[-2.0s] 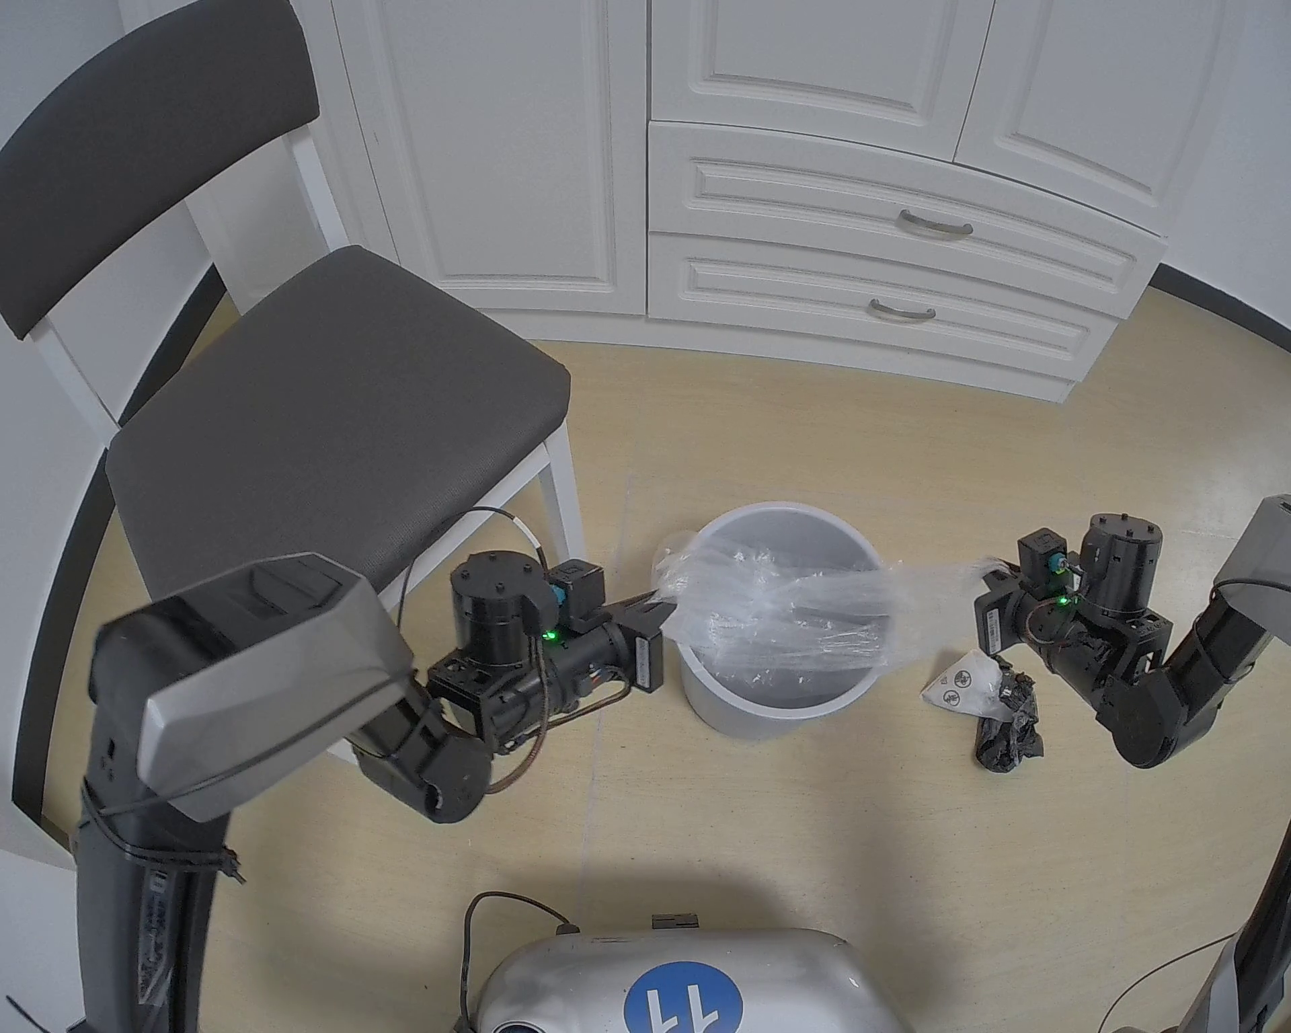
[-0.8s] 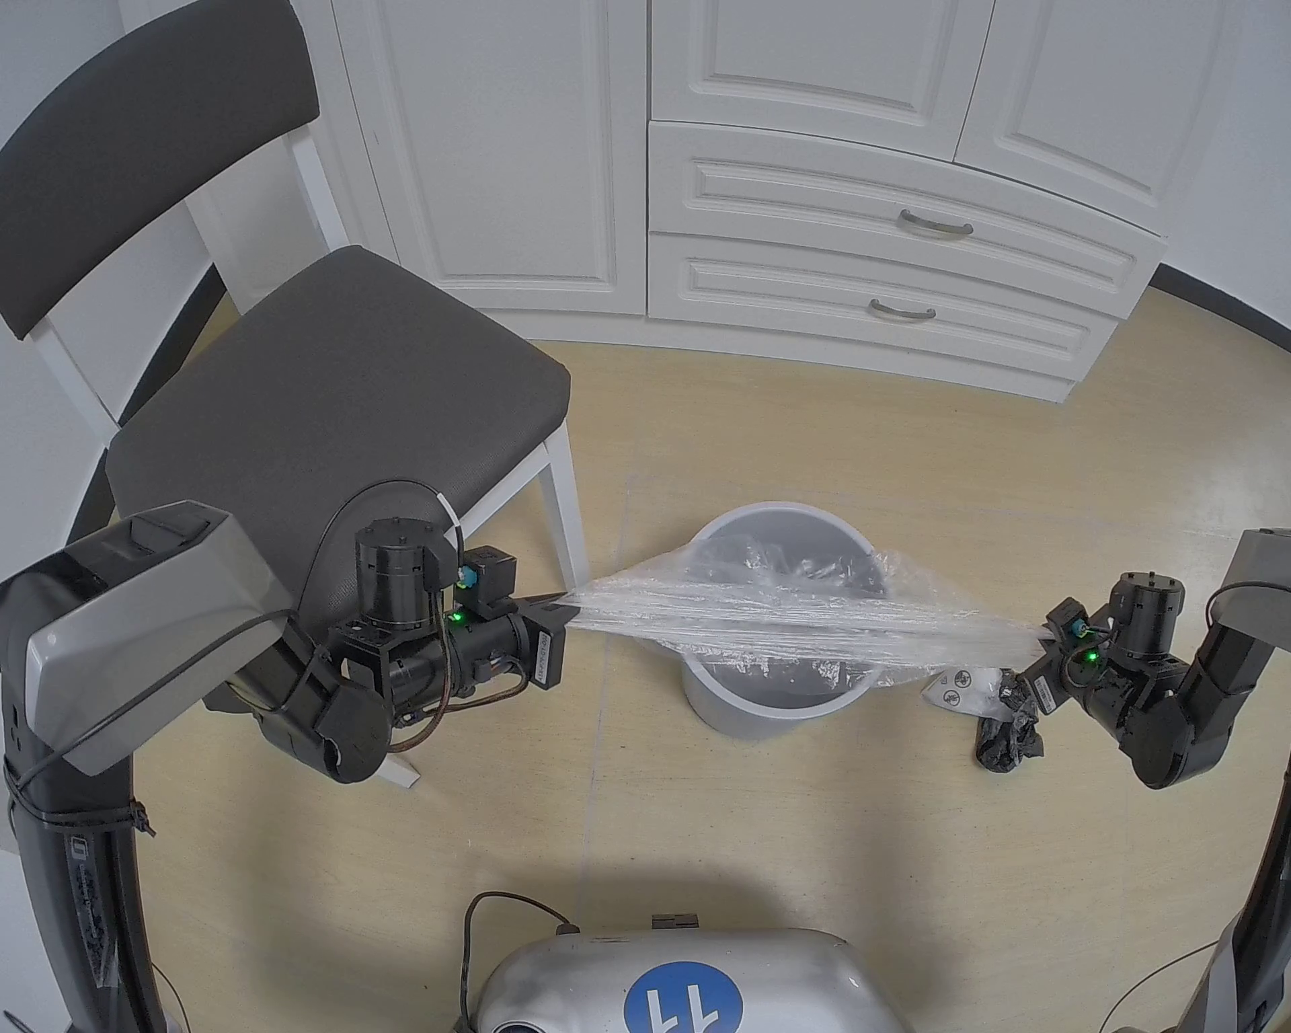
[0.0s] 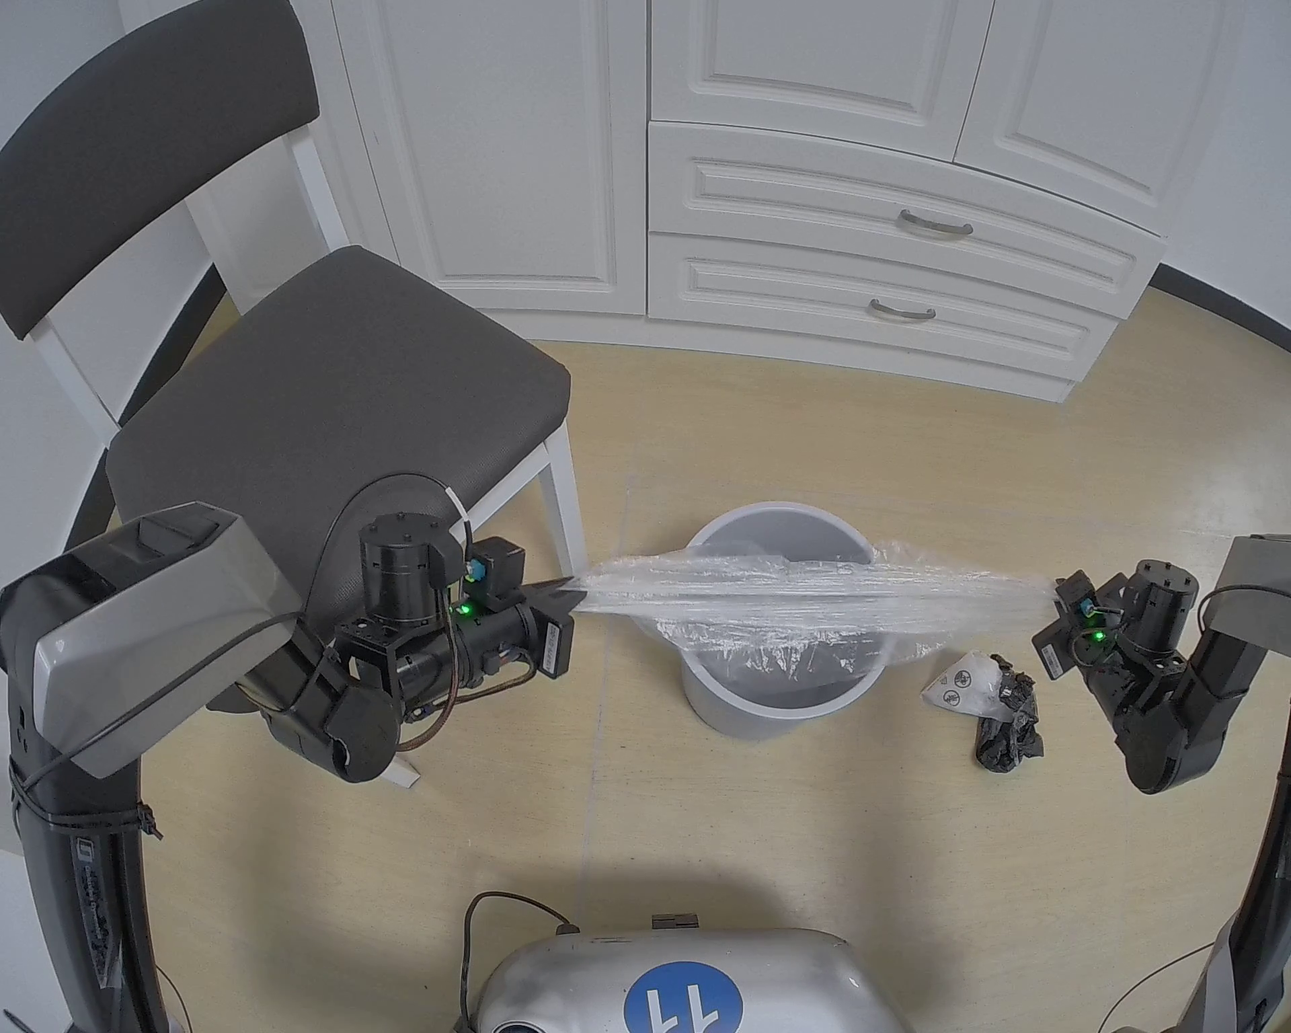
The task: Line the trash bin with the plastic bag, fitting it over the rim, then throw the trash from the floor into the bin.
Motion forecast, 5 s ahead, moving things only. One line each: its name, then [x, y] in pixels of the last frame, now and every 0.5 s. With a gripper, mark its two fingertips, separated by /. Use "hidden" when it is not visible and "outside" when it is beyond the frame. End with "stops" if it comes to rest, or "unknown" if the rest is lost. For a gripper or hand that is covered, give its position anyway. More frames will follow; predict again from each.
clear plastic bag: [811, 607] [811, 611] [815, 624] [825, 650] [805, 641] [796, 636] [798, 639] stops
robot's left gripper: [571, 586]/[576, 588] [597, 577]/[602, 579] [610, 663]/[615, 665] [598, 709]/[602, 712] [579, 666]/[583, 669] [566, 653]/[570, 656] [584, 661]/[588, 664] [587, 655]/[591, 658] [586, 651]/[591, 654] [589, 661]/[594, 665] [564, 656]/[619, 696]
robot's right gripper: [1062, 589]/[1065, 586] [1031, 592]/[1035, 590] [1048, 639]/[1052, 636] [1070, 670]/[1073, 667] [1036, 650]/[1040, 646] [1023, 665]/[1027, 662] [1013, 656]/[1016, 652] [1010, 655]/[1013, 651] [979, 704]/[1035, 647] [973, 718]/[1036, 635] [927, 739]/[994, 651]

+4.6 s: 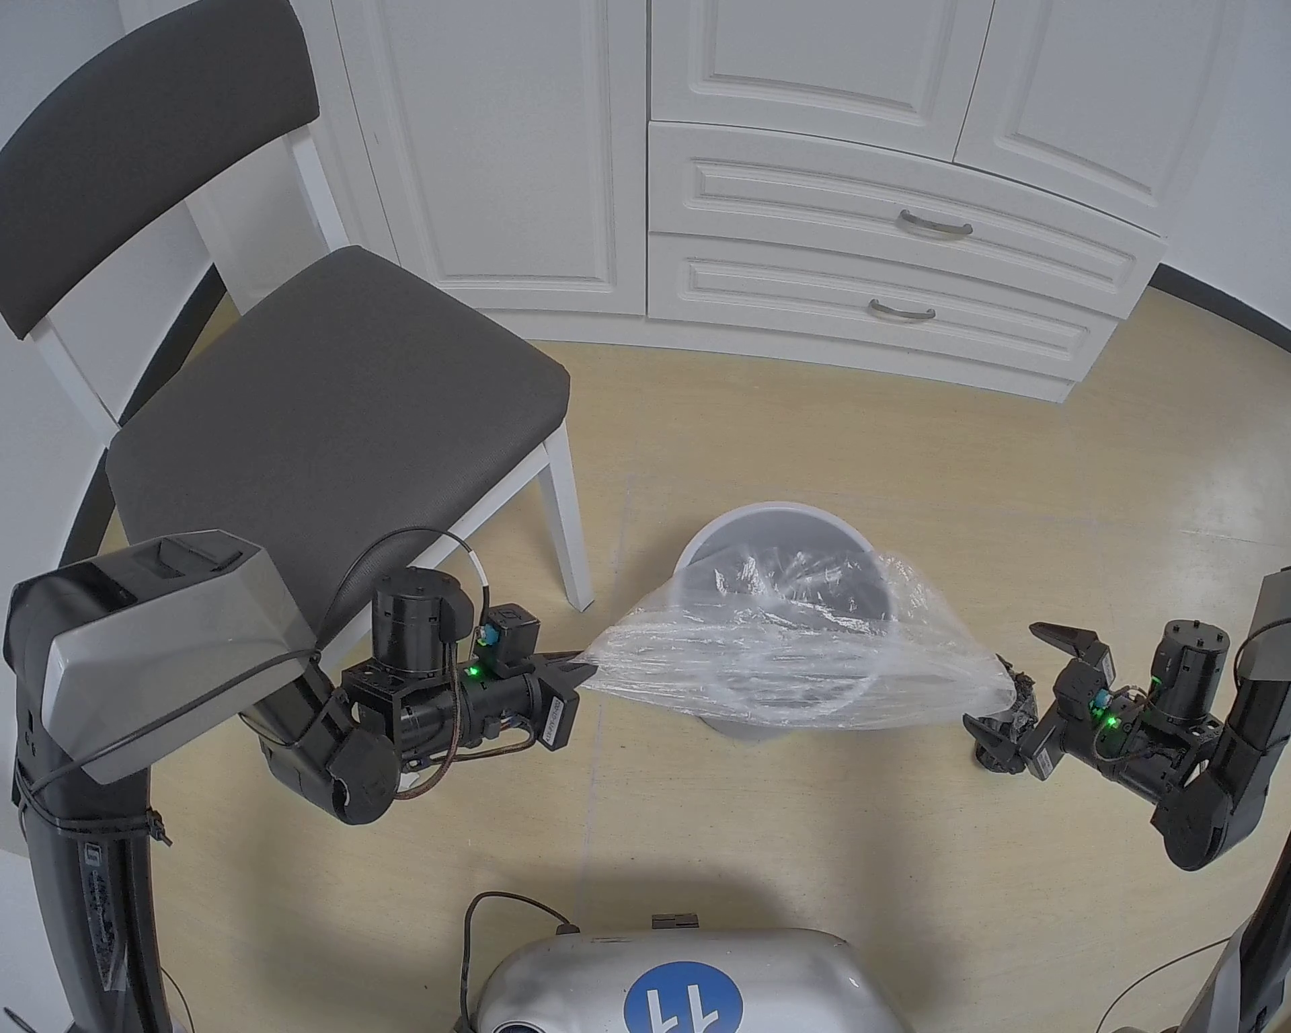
clear plastic bag: [801, 646] [796, 647] [792, 648] [790, 648] [788, 648] [787, 648] [787, 632] [788, 609] [783, 591] stops
robot's left gripper: [589, 663]/[594, 666] [556, 651]/[629, 704] [536, 652]/[614, 710] [494, 595]/[573, 674] [417, 531]/[491, 617] [395, 515]/[467, 598] [388, 510]/[460, 589] [392, 509]/[463, 586] [395, 513]/[466, 591] [398, 518]/[469, 595] [399, 525]/[470, 604]
robot's right gripper: [971, 719]/[1034, 633] [918, 738]/[989, 652] [858, 702]/[933, 615] [824, 642]/[880, 526] [781, 702]/[822, 586] [761, 688]/[793, 600] [779, 605]/[781, 600] [773, 505]/[776, 501] [756, 448]/[760, 445] [748, 467]/[751, 463] [733, 466]/[768, 436]

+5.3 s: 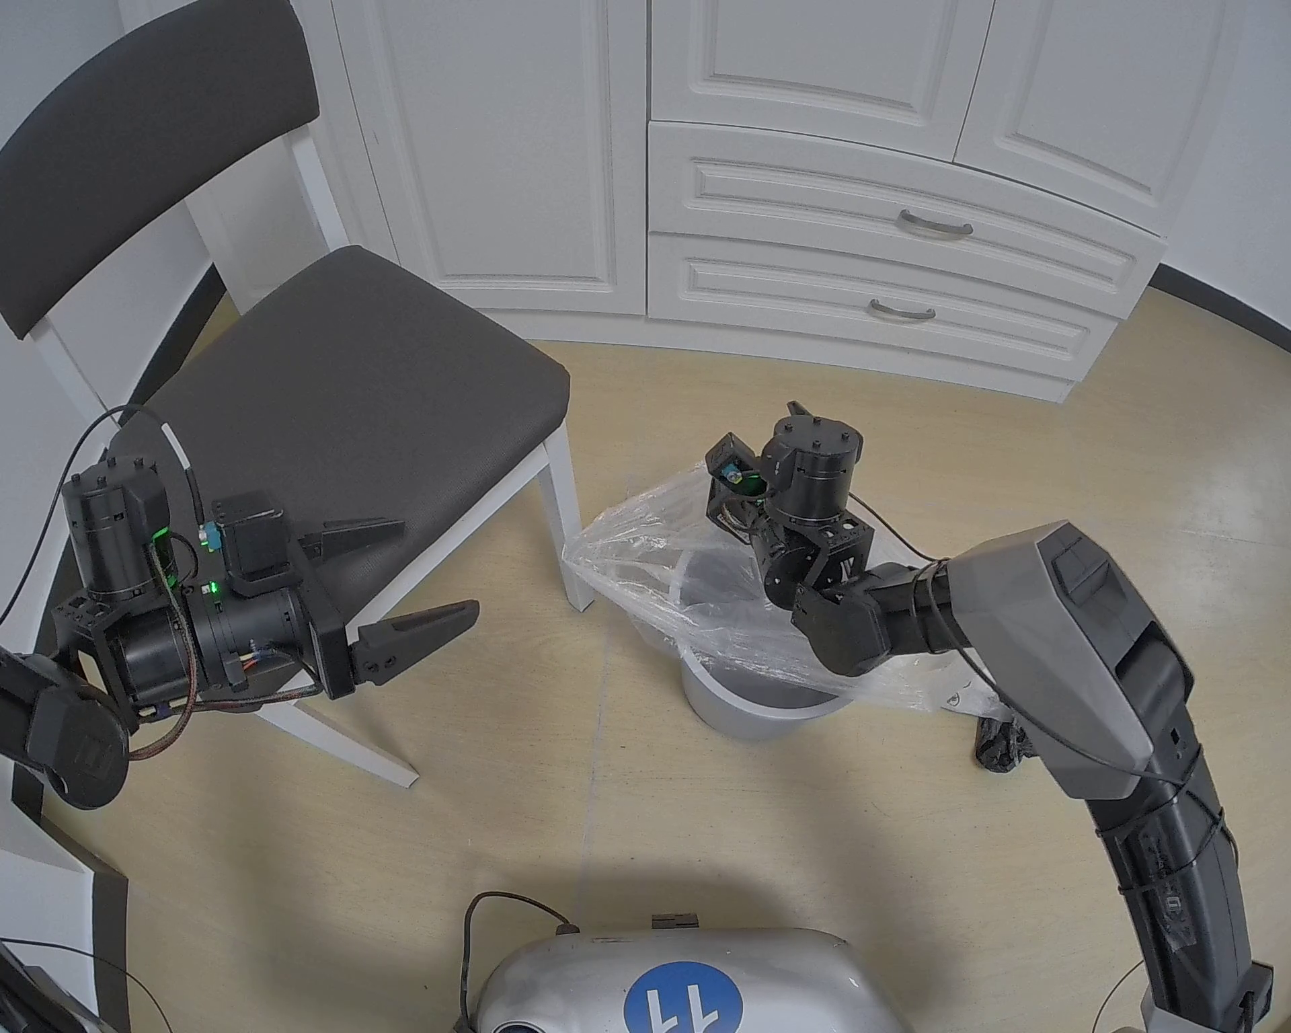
robot's left gripper: [401, 528]/[472, 609] [422, 509]/[495, 604] [440, 519]/[514, 648] [446, 527]/[518, 657] [449, 526]/[517, 660] [461, 532]/[529, 667] [471, 566]/[577, 642] [492, 612]/[617, 668] [510, 603]/[643, 635] [580, 596]/[709, 598] [586, 597]/[704, 586]
robot's right gripper: [722, 476]/[792, 411] [795, 526]/[864, 439] [863, 481]/[946, 381] [879, 502]/[972, 406] [933, 488]/[1024, 385] [925, 324]/[1037, 274] [974, 382]/[1085, 375] [983, 416]/[1079, 431] [1011, 358]/[1099, 361] [980, 507]/[1063, 497] [903, 607]/[983, 585]

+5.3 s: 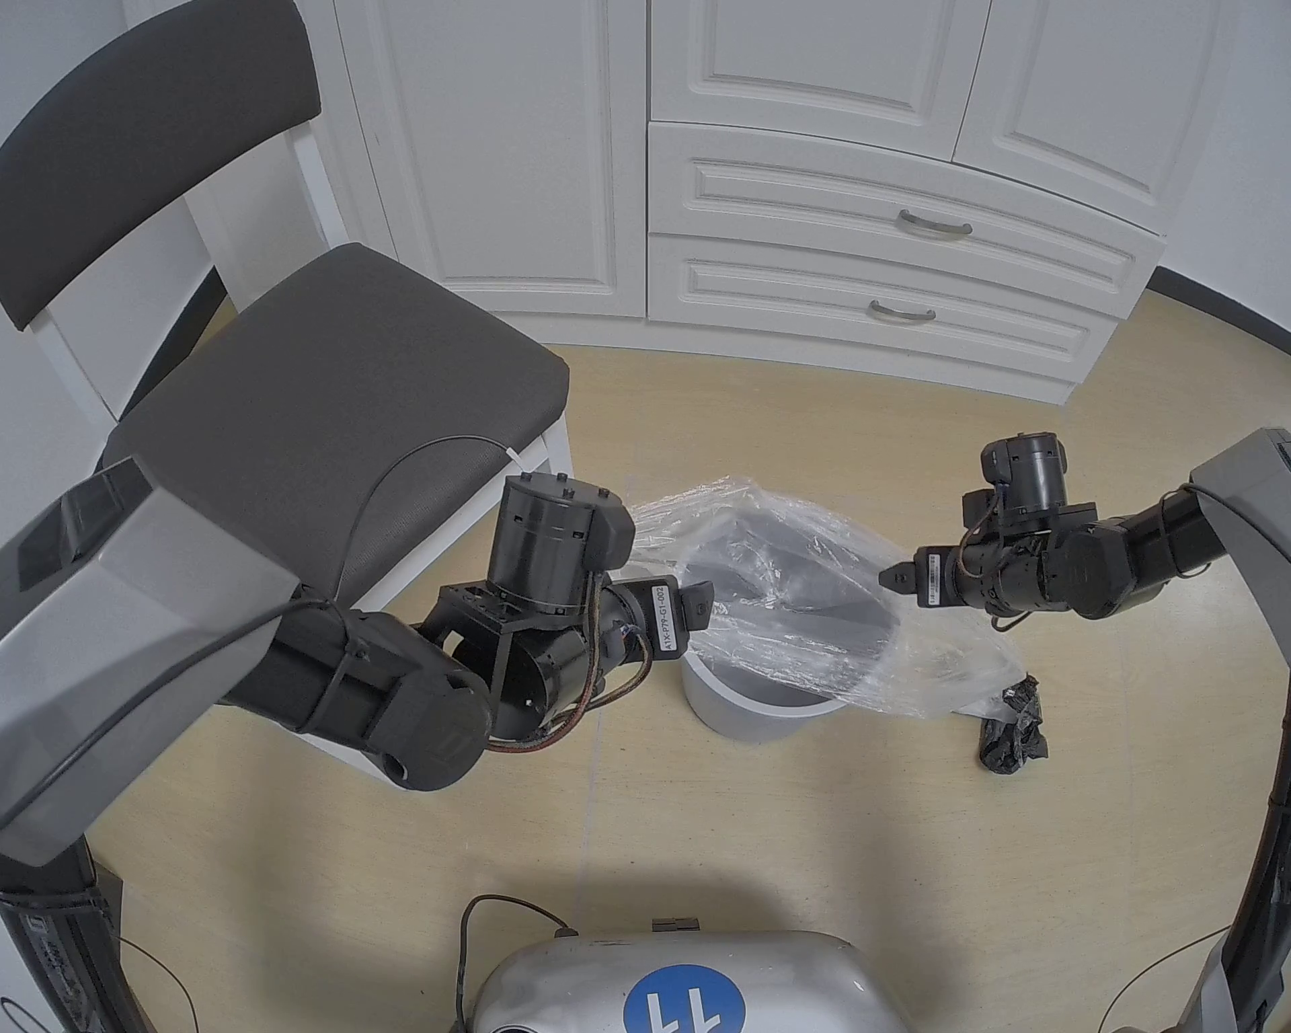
clear plastic bag: [795, 599] [794, 579] [792, 570] [790, 578] [789, 585] [789, 585] [789, 585] [789, 585] [794, 584] stops
robot's left gripper: [589, 603]/[703, 592] [579, 595]/[693, 583] [576, 589]/[690, 575] [576, 587]/[690, 573] [577, 601]/[691, 591] [592, 603]/[703, 592] [577, 585]/[684, 576] [570, 596]/[674, 587] [569, 594]/[673, 585] [566, 584]/[671, 574] [561, 575]/[668, 564]
robot's right gripper: [886, 580]/[967, 576] [861, 499]/[937, 528] [852, 474]/[916, 520] [849, 471]/[910, 519] [855, 542]/[940, 556] [862, 591]/[954, 569] [825, 652]/[919, 612] [775, 704]/[867, 652] [734, 679]/[824, 637] [782, 660]/[788, 657] [790, 730]/[795, 726]

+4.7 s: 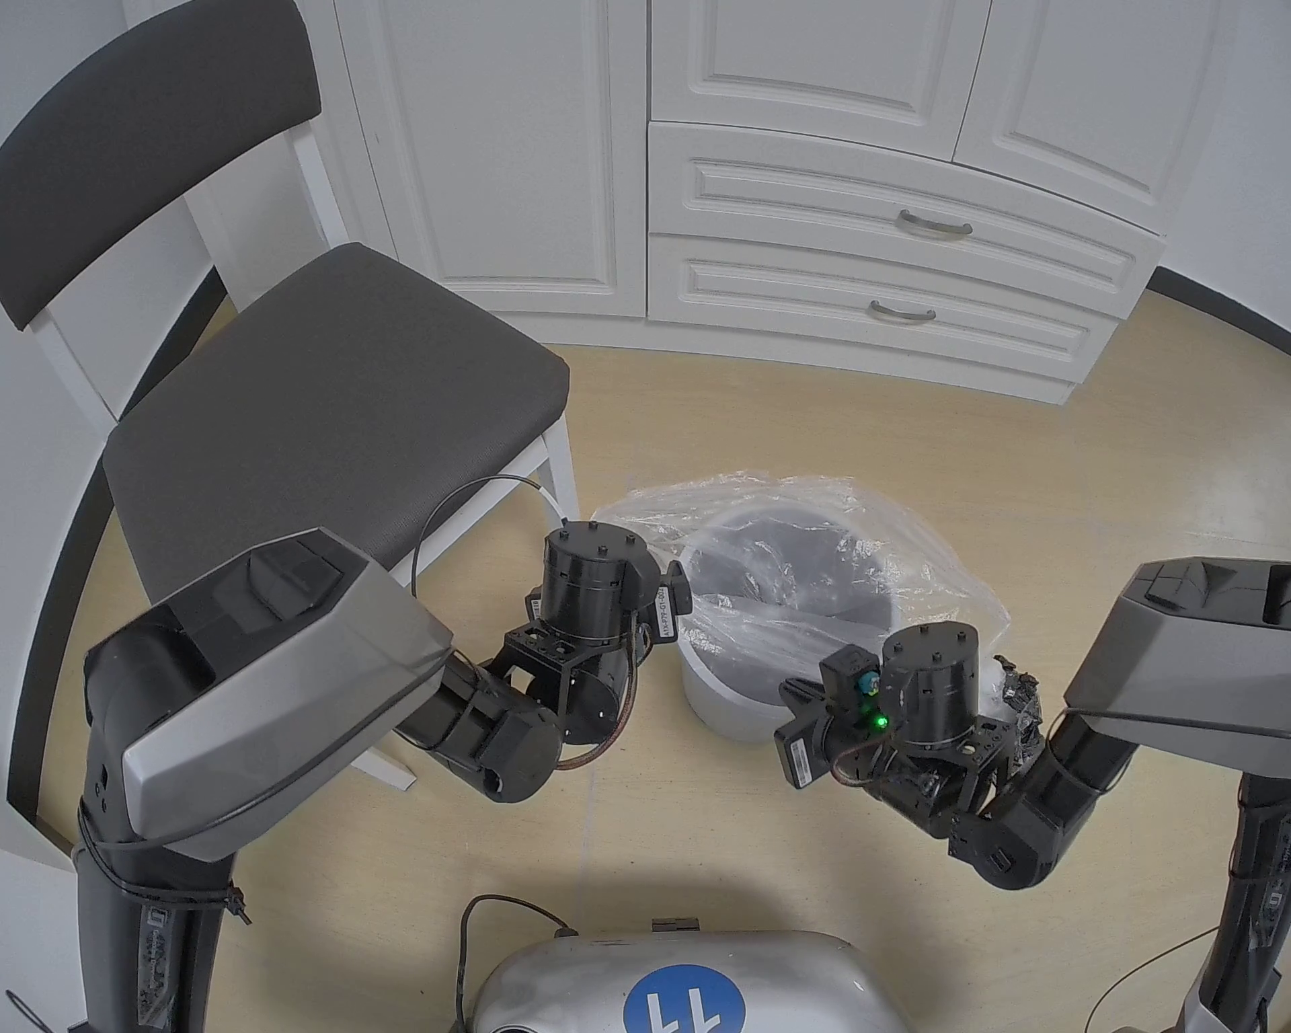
clear plastic bag: [799, 583] [801, 583] [803, 583] [803, 583] [812, 585] [821, 600] [812, 609] [810, 613] [813, 617] [810, 619] [803, 619]
robot's left gripper: [565, 582]/[670, 571] [561, 572]/[668, 561] [560, 570]/[667, 559] [560, 569]/[667, 558] [559, 569]/[666, 558] [558, 566]/[665, 555] [557, 566]/[665, 554] [561, 570]/[669, 560] [566, 577]/[674, 568] [555, 608]/[662, 612] [546, 628]/[651, 640]
robot's right gripper: [786, 688]/[791, 685] [780, 710]/[795, 698] [723, 694]/[814, 642] [733, 666]/[786, 642] [771, 656]/[776, 653] [787, 737]/[791, 733] [753, 754]/[758, 751] [727, 792]/[762, 765] [715, 776]/[809, 703] [814, 618]/[909, 576] [883, 590]/[972, 555]

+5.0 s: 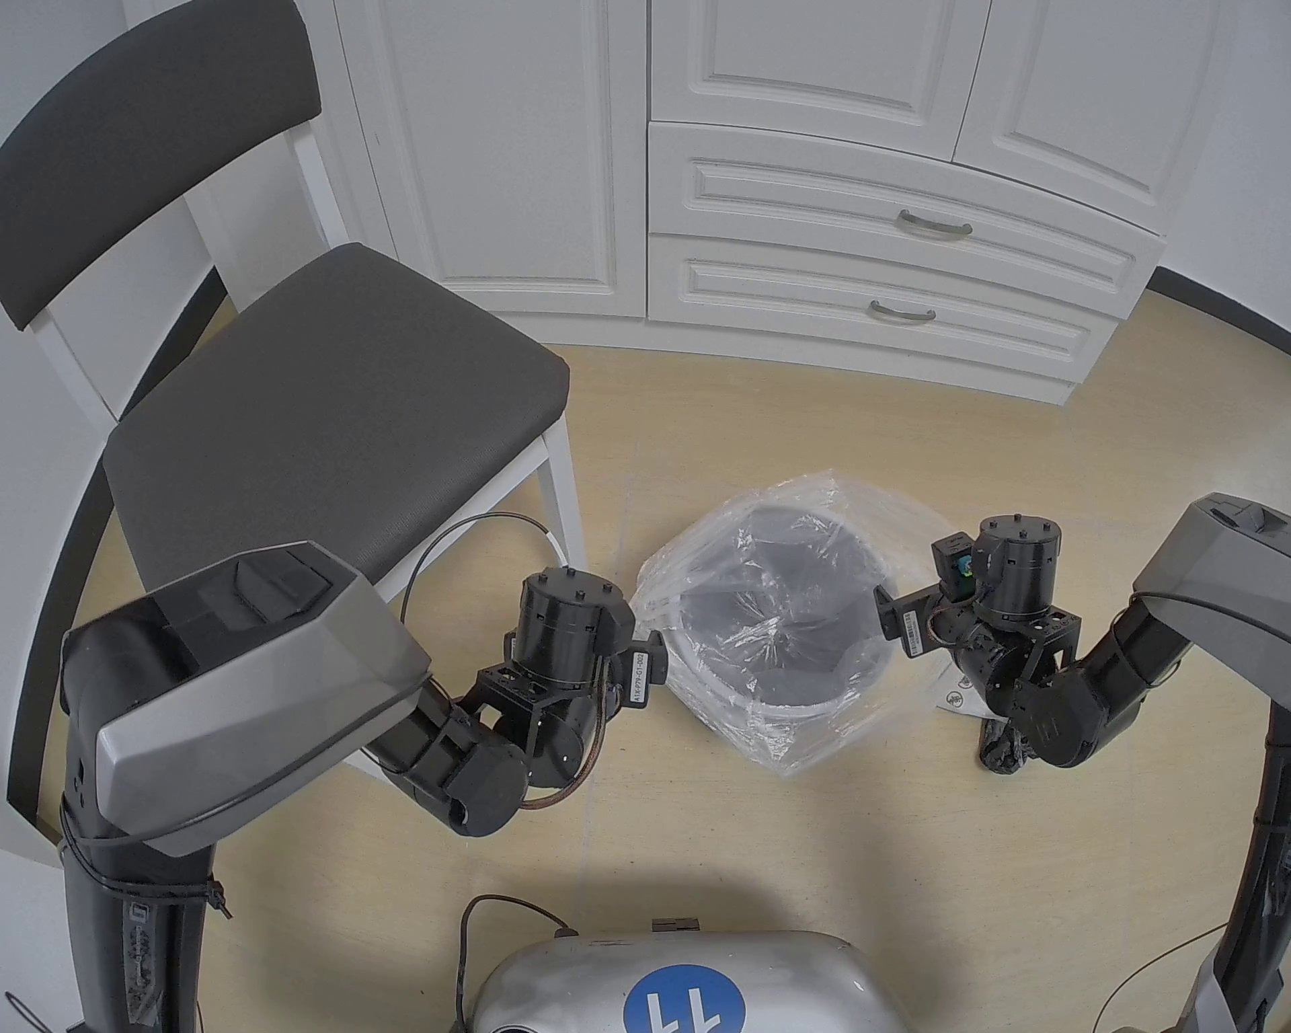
clear plastic bag: [803, 619] [799, 624] [792, 629] [784, 635] [778, 635] [776, 632] [783, 636] [787, 633] [787, 623] [788, 609] [793, 590]
robot's left gripper: [546, 628]/[651, 640] [533, 644]/[633, 657] [533, 655]/[629, 666] [528, 649]/[622, 657] [504, 615]/[601, 619] [508, 615]/[611, 624] [578, 595]/[685, 653] [638, 558]/[729, 623] [629, 506]/[714, 557] [581, 446]/[673, 480] [621, 402]/[721, 436]
robot's right gripper: [883, 590]/[972, 555] [922, 610]/[1004, 570] [922, 622]/[998, 587] [906, 647]/[979, 614] [886, 710]/[960, 663] [906, 679]/[984, 628] [964, 610]/[1048, 561] [1116, 538]/[1186, 501] [1151, 508]/[1220, 477] [1148, 520]/[1218, 481] [1123, 548]/[1194, 495]

